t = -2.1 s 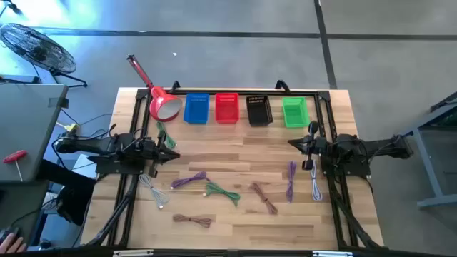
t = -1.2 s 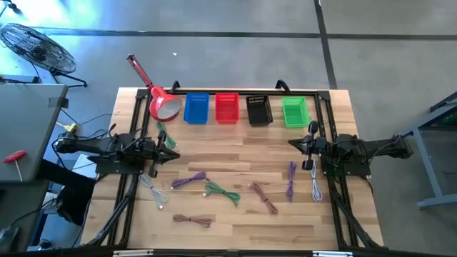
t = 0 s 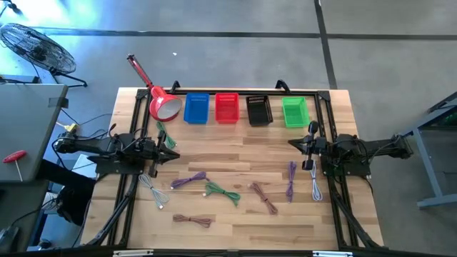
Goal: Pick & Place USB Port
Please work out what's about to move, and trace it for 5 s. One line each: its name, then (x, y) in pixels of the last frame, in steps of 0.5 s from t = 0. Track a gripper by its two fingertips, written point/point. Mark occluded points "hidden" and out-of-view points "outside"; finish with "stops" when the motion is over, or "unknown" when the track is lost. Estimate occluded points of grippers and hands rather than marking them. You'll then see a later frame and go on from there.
purple coiled USB cable: (291, 181) (291, 181) (291, 181) (291, 181) (291, 181) (291, 181) (291, 181) (291, 181) (291, 181) (290, 177) (277, 157)
robot's left gripper: (180, 156)/(180, 157) (180, 152)/(180, 153) (181, 144)/(181, 145) (182, 144)/(182, 149) stops
robot's right gripper: (288, 141)/(288, 141) (291, 142)/(291, 142) (293, 131)/(294, 127) (298, 141)/(303, 137) (292, 166)/(299, 163) (290, 177)/(297, 176) (288, 176)/(295, 174) (289, 176)/(296, 174) (287, 180)/(294, 177) (292, 176)/(293, 176) (272, 168)/(272, 168)

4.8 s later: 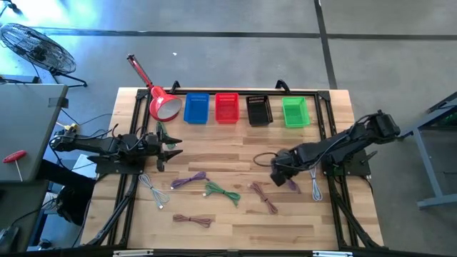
purple coiled USB cable: (288, 176) (260, 129) (252, 102) (255, 101) hidden hidden (255, 106) stops
robot's right gripper: (283, 174)/(284, 173) (256, 135)/(257, 134) (254, 95)/(254, 95) (251, 99)/(252, 99) (253, 104)/(254, 103) (252, 106)/(257, 103) (265, 101)/(270, 97) (299, 142)/(305, 140) (313, 179)/(319, 176) stops

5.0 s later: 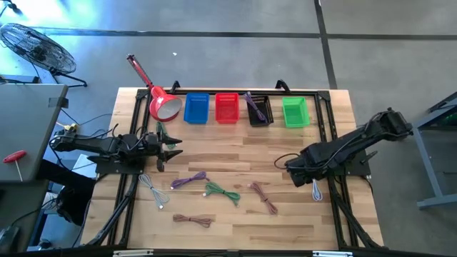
white coiled USB cable: (315, 181) (315, 181) (315, 181) (310, 181) (291, 170) (263, 166) (239, 170) stops
robot's left gripper: (182, 143)/(183, 151) (182, 143)/(183, 151) (182, 143)/(183, 152) (182, 143)/(183, 152) (182, 142)/(183, 151) (180, 150)/(177, 159) (179, 152)/(175, 162) (203, 157)/(199, 167) (225, 169)/(220, 179) (233, 171)/(228, 182) (236, 172)/(236, 173)
robot's right gripper: (313, 181)/(319, 179) (312, 186)/(318, 184) (315, 186)/(320, 184) (317, 187)/(317, 187) (303, 183)/(303, 182) (256, 170)/(256, 170) (237, 169)/(237, 169) (233, 173)/(233, 173) stops

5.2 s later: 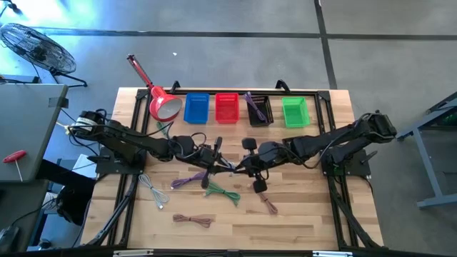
white coiled USB cable: (236, 168) (216, 135) (196, 102) (195, 99) (196, 101) (197, 103) (197, 104) stops
robot's left gripper: (237, 169)/(236, 170) (225, 142)/(225, 142) (202, 95)/(202, 96) (202, 94)/(202, 94) (201, 95)/(202, 96) (199, 99)/(199, 100) (198, 100)/(199, 100) (200, 104)/(201, 105) (197, 102)/(200, 104) (205, 97)/(207, 99) (180, 125)/(180, 128)
robot's right gripper: (234, 173)/(234, 171) (237, 175)/(235, 166) (238, 173)/(237, 165) (240, 173)/(239, 166) (241, 173)/(240, 166) stops

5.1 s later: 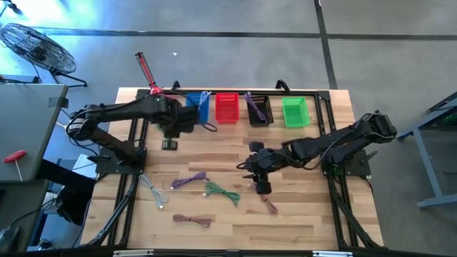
robot's left gripper: (175, 130)/(175, 133) (165, 137)/(164, 140) (171, 136)/(170, 139) (170, 135)/(168, 143) (168, 138)/(164, 145) (172, 136)/(167, 142) (169, 139)/(164, 144) (167, 138)/(167, 138) (180, 137)/(180, 137) (203, 155)/(203, 155) (224, 153)/(224, 153)
robot's right gripper: (243, 177)/(242, 170) (243, 179)/(242, 172) (243, 177)/(242, 170) (243, 178)/(242, 171) (243, 178)/(242, 171) (243, 178)/(242, 171) (243, 178)/(242, 171) (243, 178)/(242, 171) (243, 178)/(242, 171) (247, 180)/(246, 173) (249, 185)/(248, 177)

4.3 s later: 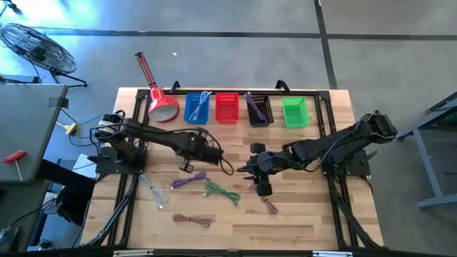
green coiled USB cable: hidden hidden (226, 156) (227, 157) (228, 159) (229, 162) (231, 162) (238, 156) (267, 134) (295, 112) (303, 104)
robot's left gripper: (197, 149)/(197, 149) (215, 150)/(215, 150) (233, 157)/(233, 157) (232, 157)/(232, 157) (231, 160)/(231, 160) (230, 162)/(230, 162) (231, 159)/(231, 160) (232, 152)/(231, 159) (228, 151)/(227, 161) (203, 133)/(203, 143) (189, 135)/(190, 144)
robot's right gripper: (244, 178)/(243, 171) (249, 186)/(248, 178) (243, 168)/(244, 161) (238, 161)/(240, 153) (232, 162)/(233, 155) (229, 168)/(229, 161) (229, 164)/(229, 164) (231, 163)/(231, 163) (250, 141)/(250, 140) (290, 112)/(291, 112) (302, 96)/(302, 96)

